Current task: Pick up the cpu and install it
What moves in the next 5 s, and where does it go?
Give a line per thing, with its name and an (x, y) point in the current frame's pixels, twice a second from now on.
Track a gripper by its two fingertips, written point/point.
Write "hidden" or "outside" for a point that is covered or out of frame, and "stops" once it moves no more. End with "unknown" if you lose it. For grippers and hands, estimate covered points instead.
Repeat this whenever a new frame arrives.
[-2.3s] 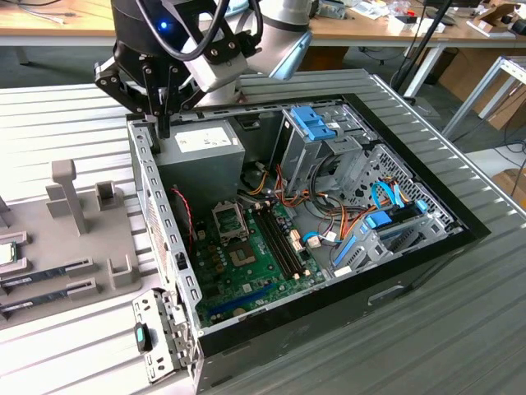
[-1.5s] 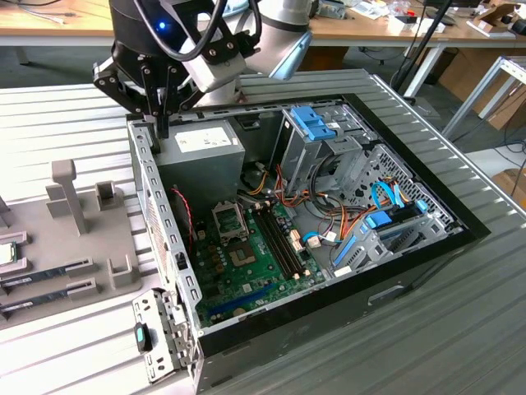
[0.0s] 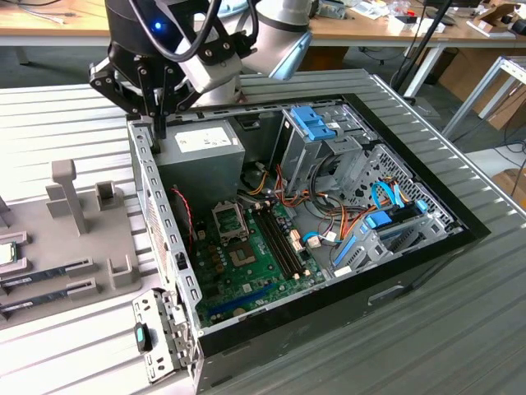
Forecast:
gripper: (160, 136)/(160, 136) (159, 136)/(159, 136) (158, 136)/(158, 136) (157, 136)/(157, 136) (156, 136)/(155, 136) (154, 137)/(154, 137) (153, 137)/(153, 137) (152, 137)/(152, 137) (150, 137)/(150, 137) stops

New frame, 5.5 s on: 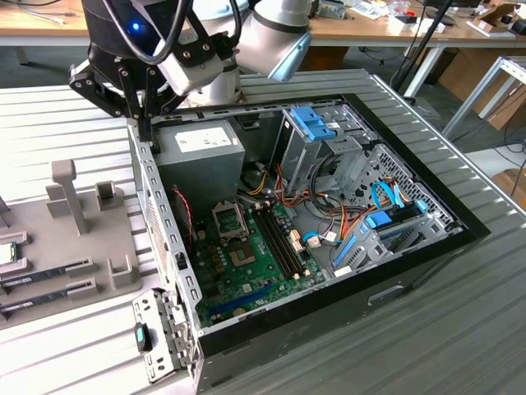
gripper: (146, 138)/(146, 138) (145, 138)/(144, 138) (143, 138)/(143, 138) (141, 139)/(141, 139) (139, 139)/(139, 139) (135, 140)/(134, 140) (131, 140)/(131, 140) (128, 140)/(128, 141) (126, 141)/(125, 141) stops

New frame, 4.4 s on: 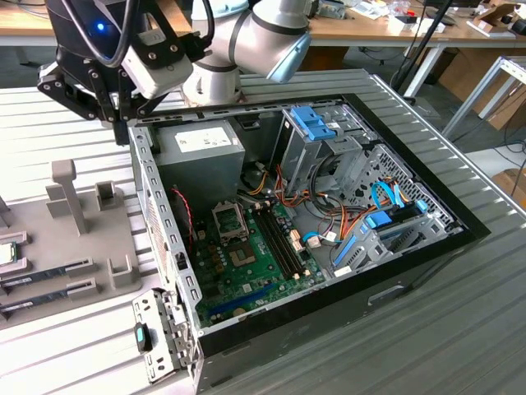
gripper: (124, 141)/(124, 141) (122, 141)/(122, 141) (121, 142)/(120, 142) (119, 142)/(119, 142) (116, 142)/(116, 142) (113, 143)/(113, 143) (111, 143)/(110, 143) (108, 143)/(108, 143) (105, 144)/(105, 144) (103, 144)/(103, 144) (100, 144)/(100, 145)

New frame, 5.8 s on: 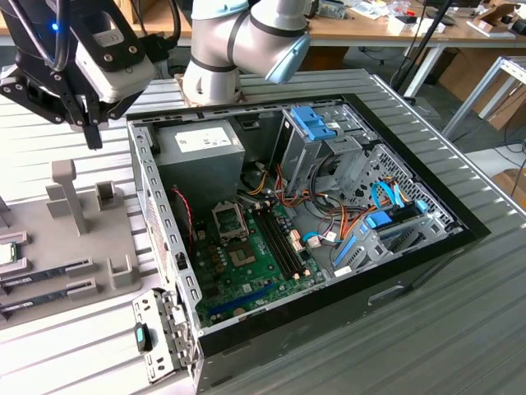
gripper: (96, 145)/(96, 145) (94, 145)/(94, 145) (93, 145)/(92, 145) (90, 146)/(90, 146) (88, 146)/(88, 146) (86, 146)/(85, 146) (83, 147)/(82, 147) (79, 147)/(78, 147) (76, 148)/(75, 148) (72, 148)/(71, 148) (68, 149)/(68, 149)

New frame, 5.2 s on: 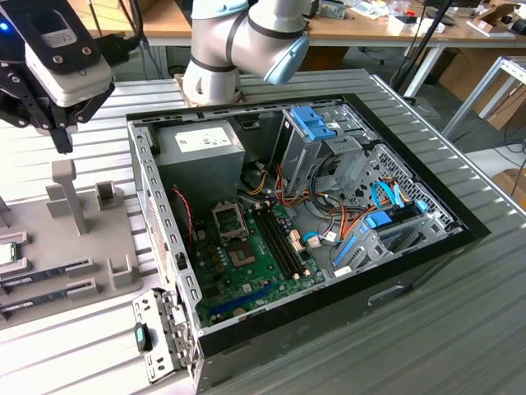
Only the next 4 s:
gripper: (67, 149)/(66, 149) (64, 149)/(64, 149) (62, 150)/(62, 150) (61, 150)/(60, 150) (58, 150)/(58, 150) (55, 151)/(54, 151) (51, 151)/(50, 151) (47, 152)/(46, 152) (43, 152)/(43, 152)

